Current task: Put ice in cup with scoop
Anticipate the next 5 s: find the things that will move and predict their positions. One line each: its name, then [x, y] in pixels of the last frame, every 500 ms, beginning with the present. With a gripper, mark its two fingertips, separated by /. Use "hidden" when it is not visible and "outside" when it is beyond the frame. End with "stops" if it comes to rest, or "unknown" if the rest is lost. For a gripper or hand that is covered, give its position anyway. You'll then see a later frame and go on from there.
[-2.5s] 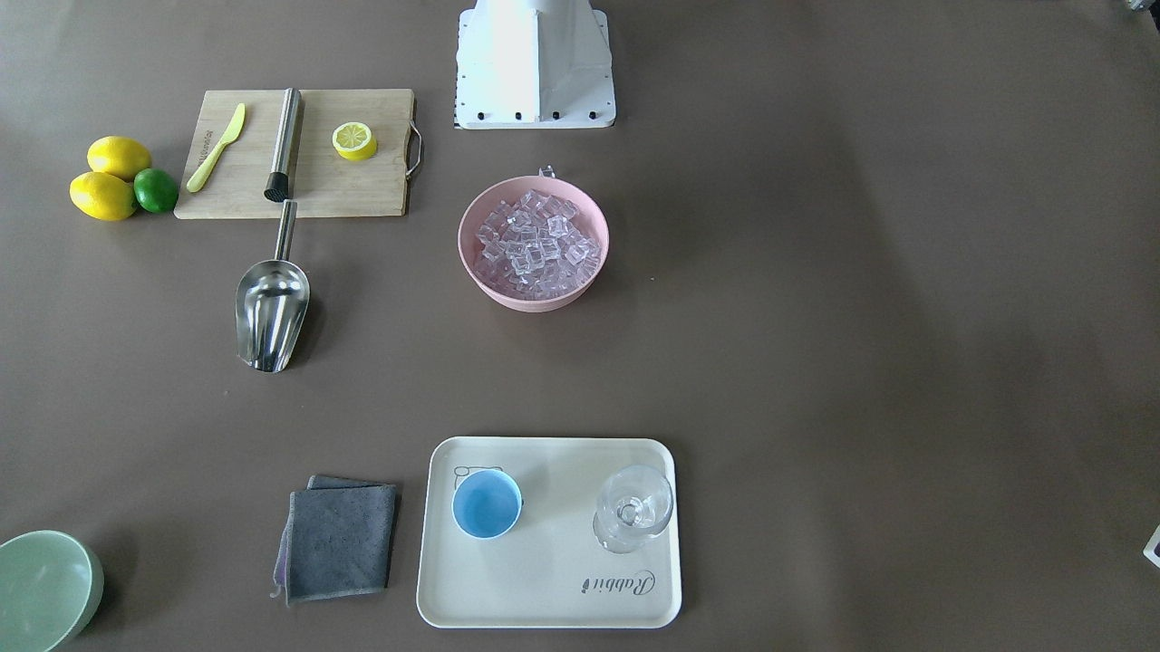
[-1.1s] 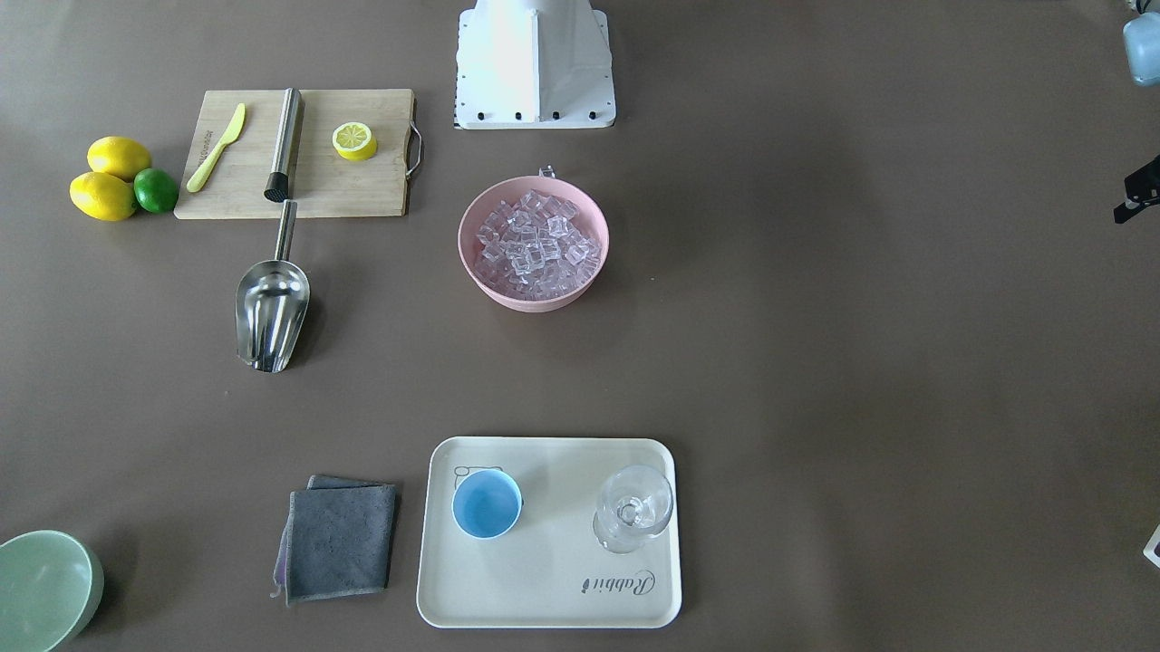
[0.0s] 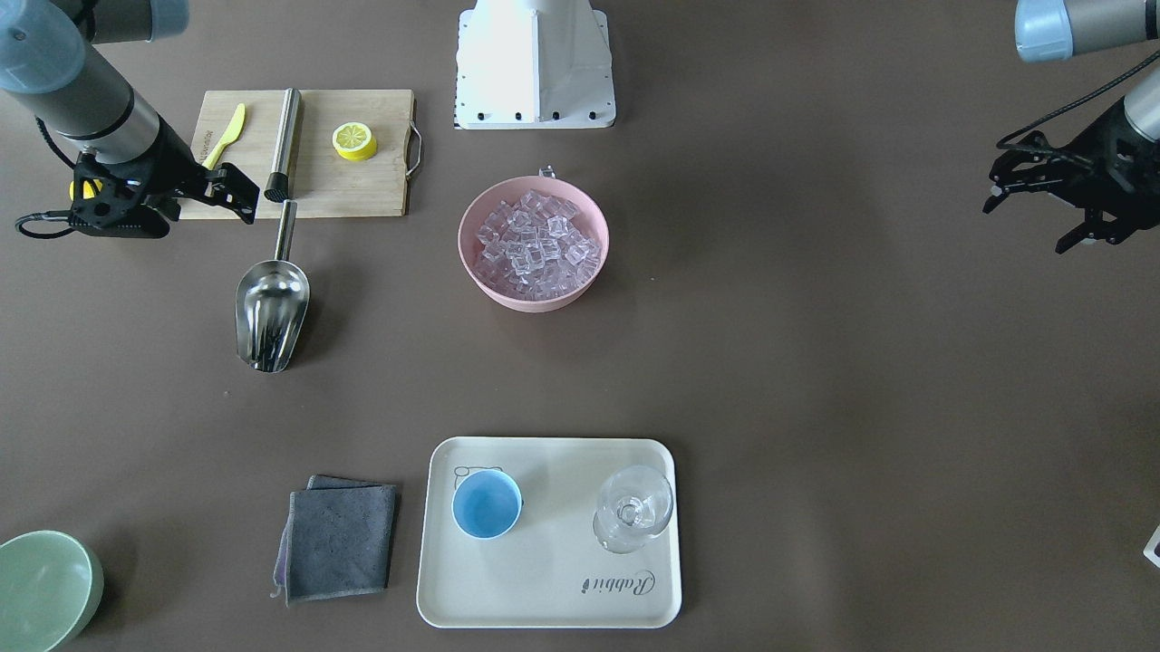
metal scoop: [274, 304] [274, 304] [274, 304] [274, 304] [274, 304] [255, 308] [217, 316] [179, 323] [165, 313] [168, 298] [206, 272]
robot's left gripper: [1047, 241]/[980, 205] [937, 253]/[882, 205] [856, 254]/[812, 202] [803, 265]/[766, 213] [774, 267]/[741, 215] [716, 253]/[695, 201] [684, 251]/[670, 199] [665, 251]/[653, 200] [653, 252]/[642, 202] [639, 252]/[626, 207] [634, 247]/[619, 199]
robot's right gripper: [252, 217]/[183, 215] [308, 207]/[243, 204] [320, 220]/[259, 218] [320, 221]/[263, 218] [306, 222]/[282, 220] [300, 218]/[286, 217] [254, 225]/[239, 226] [181, 233]/[163, 237] [154, 223]/[135, 229] [108, 210]/[88, 218] [112, 192]/[94, 201]

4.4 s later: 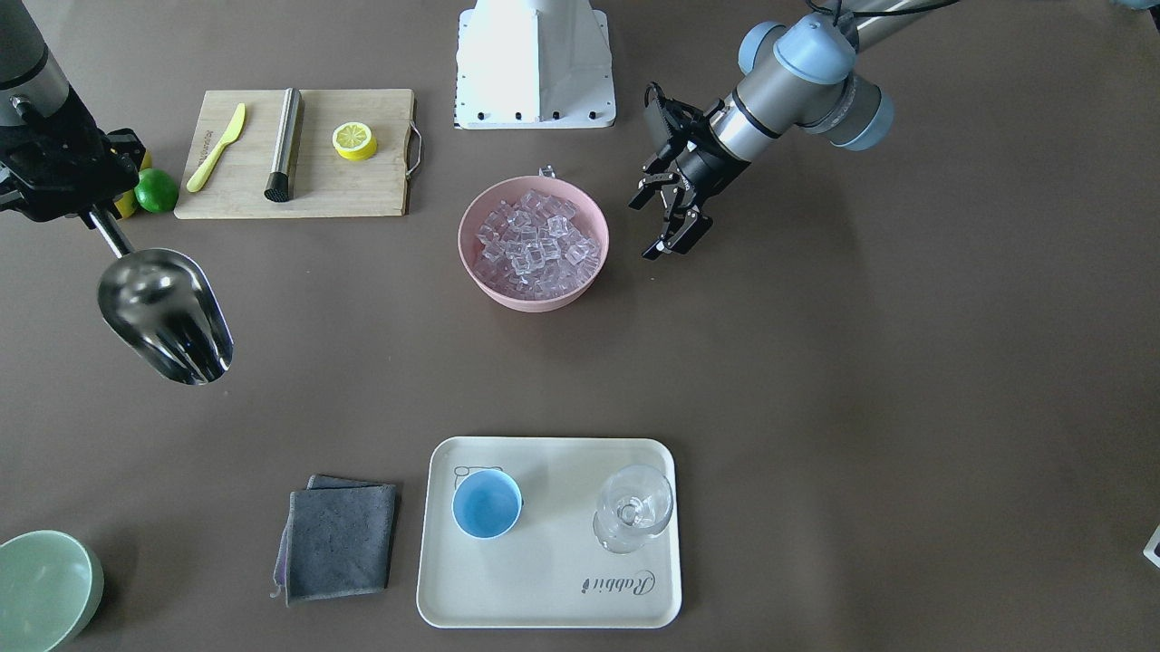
metal scoop: [158, 304] [195, 279] [244, 250] [307, 216] [369, 183] [401, 172] [430, 163] [445, 165] [454, 169] [453, 178] [466, 193]
robot's right gripper: [115, 215]/[96, 223] [99, 195]/[81, 204] [167, 171]/[151, 181] [233, 140]/[220, 150] [262, 114]/[251, 125] [292, 93]/[282, 104] [330, 85]/[322, 96] [352, 86]/[345, 98] [362, 92]/[356, 104] [369, 103]/[363, 115] [394, 122]/[388, 133]

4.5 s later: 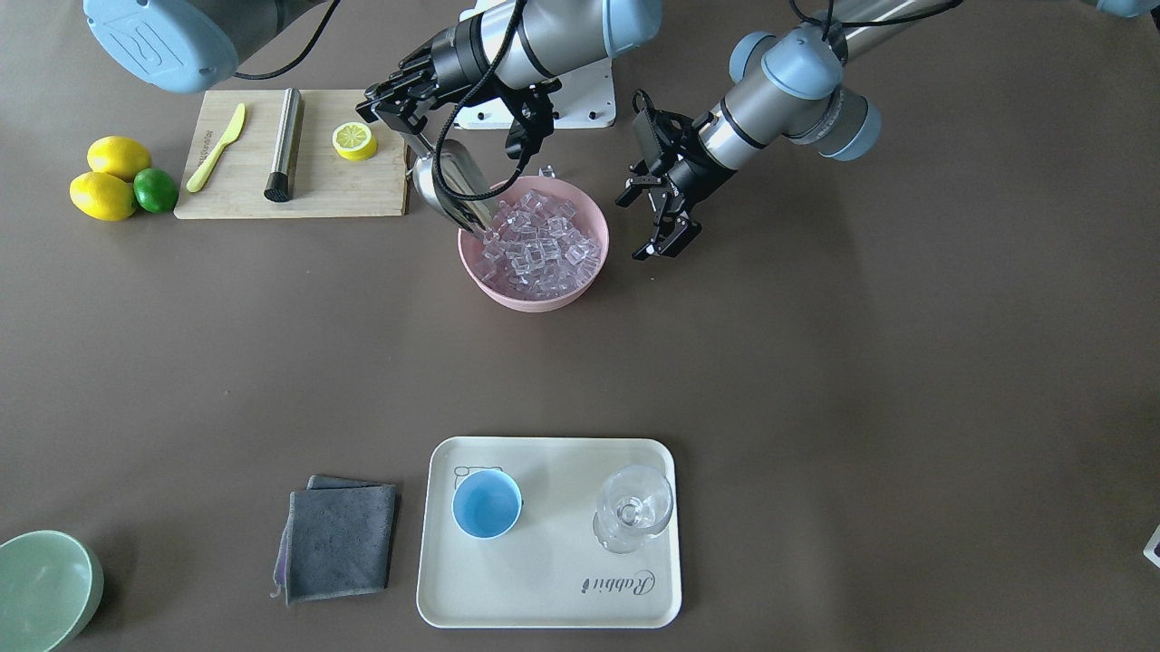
metal scoop: [453, 177] [466, 193] [479, 208] [489, 218] [493, 220] [497, 220] [501, 218] [504, 217] [506, 225] [508, 234] [514, 236]
cluster of clear ice cubes: [529, 243] [532, 243] [535, 244] [538, 242] [542, 235] [545, 230] [547, 225] [549, 222] [548, 231] [547, 241] [549, 242]
clear ice cube: [578, 248] [581, 246] [584, 244] [586, 240] [589, 232] [606, 234] [635, 245] [662, 255] stops
robot's right gripper: [369, 103]/[363, 115] [394, 122]/[388, 133] [399, 150]/[393, 161] [380, 173]/[375, 184] [384, 183]/[379, 194] [399, 197]/[395, 208] [403, 198]/[399, 209] [409, 196]/[406, 208] [412, 193]/[408, 204] [405, 212]/[401, 224] [406, 233]/[402, 244]

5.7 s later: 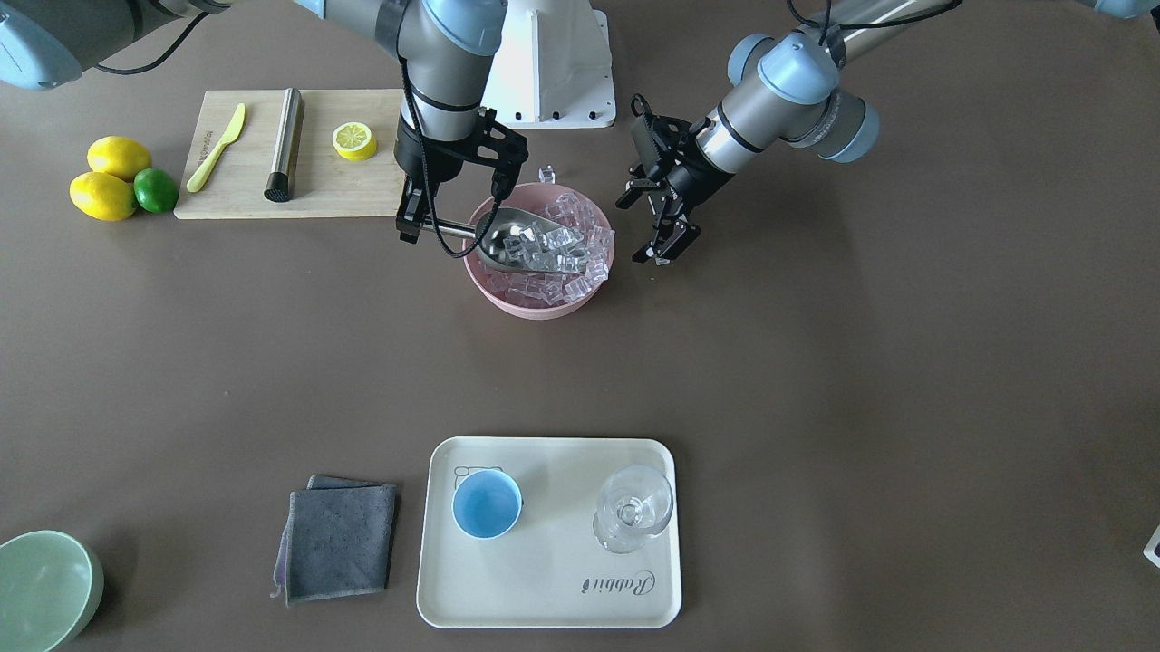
metal scoop: [522, 239] [518, 235] [508, 238] [462, 280] [428, 325] [425, 376] [421, 427] [421, 450] [429, 430] [444, 422] [455, 416]
cluster of clear ice cubes: [551, 244] [546, 242] [535, 246] [486, 295] [449, 345] [442, 395] [434, 445] [432, 469] [438, 450] [453, 442] [465, 436]
robot's right gripper: [413, 228]/[409, 239] [410, 220]/[406, 231] [405, 217]/[398, 228] [393, 227]/[382, 237] [358, 251]/[343, 259] [338, 290]/[321, 297] [374, 335]/[356, 341] [391, 332]/[373, 338] [395, 306]/[378, 311] [412, 290]/[395, 295] [414, 290]/[398, 296]

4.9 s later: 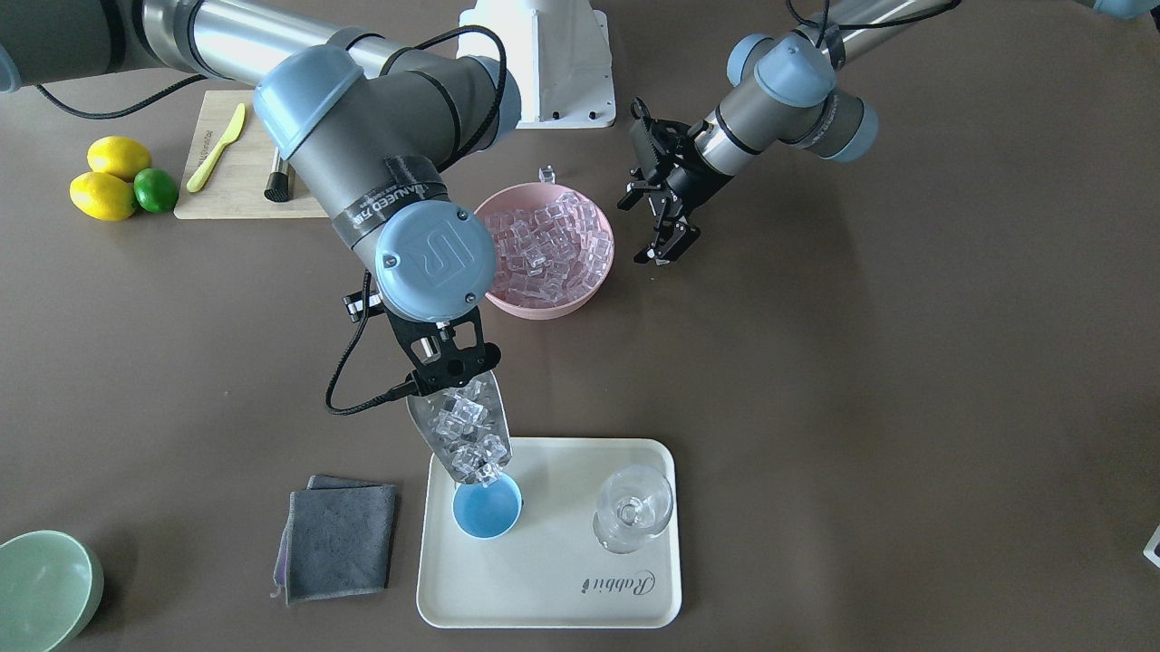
metal scoop: [457, 415] [450, 420] [453, 422] [456, 423] [453, 417] [449, 407] [445, 395] [437, 385] [386, 367] [274, 337] [222, 325]
cluster of clear ice cubes: [466, 435] [461, 443] [468, 453] [475, 464] [482, 486] [487, 501] [490, 508] stops
robot's left gripper: [635, 258]/[620, 209] [633, 257]/[618, 208] [632, 256]/[618, 207] [632, 256]/[618, 207] [632, 256]/[617, 207] [631, 256]/[617, 207] [632, 256]/[617, 207] [631, 256]/[617, 207] [632, 256]/[617, 207] [633, 256]/[618, 207] [674, 246]/[653, 197]
robot's right gripper: [415, 289]/[399, 295] [404, 289]/[388, 295] [415, 289]/[398, 295] [413, 289]/[396, 295] [408, 283]/[390, 289] [399, 260]/[381, 266] [392, 258]/[375, 265] [393, 258]/[375, 265] [350, 248]/[332, 255] [253, 226]/[235, 231] [241, 221]/[224, 222]

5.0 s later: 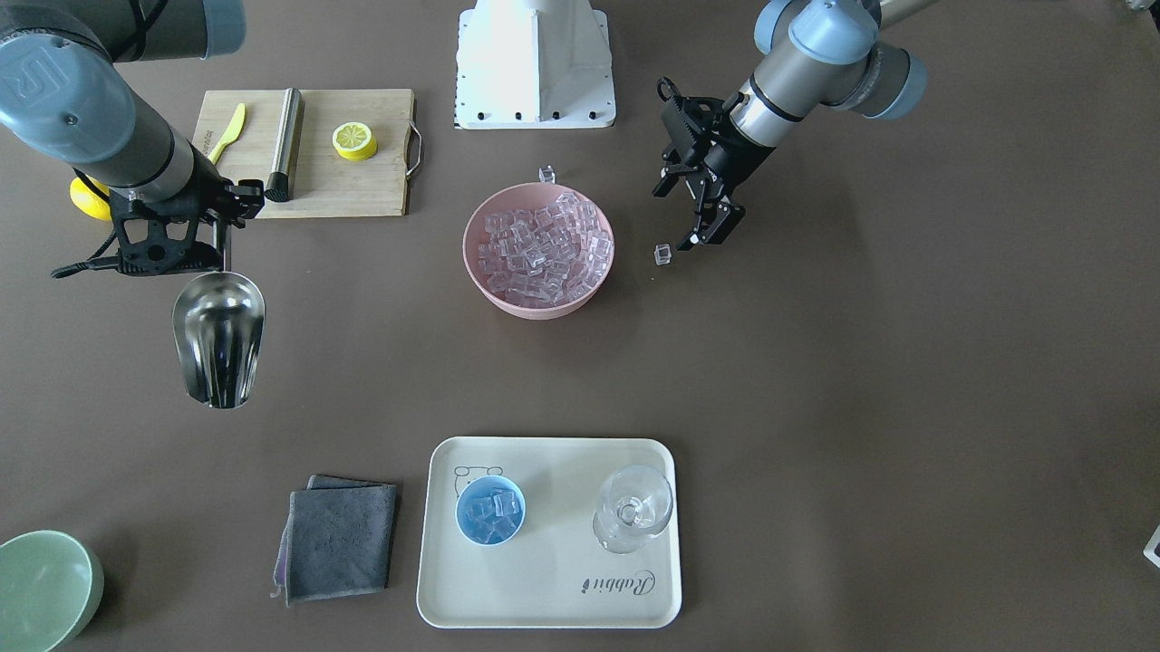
metal scoop: [219, 324] [245, 314] [267, 307] stops
robot's left gripper: [676, 246]/[655, 197] [734, 248]/[703, 200] [855, 269]/[807, 227] [995, 279]/[928, 247] [1108, 272]/[1037, 251] [1153, 260]/[1080, 244] outside/[1103, 233] outside/[1113, 228] outside/[1129, 229] stops
robot's right gripper: [241, 221]/[224, 222] [261, 214]/[246, 214] [292, 216]/[278, 216] [297, 219]/[283, 219] [309, 222]/[274, 223] [319, 221]/[257, 223] [270, 245]/[202, 250] [169, 269]/[93, 282] [102, 272]/[21, 282] [19, 270]/outside outside

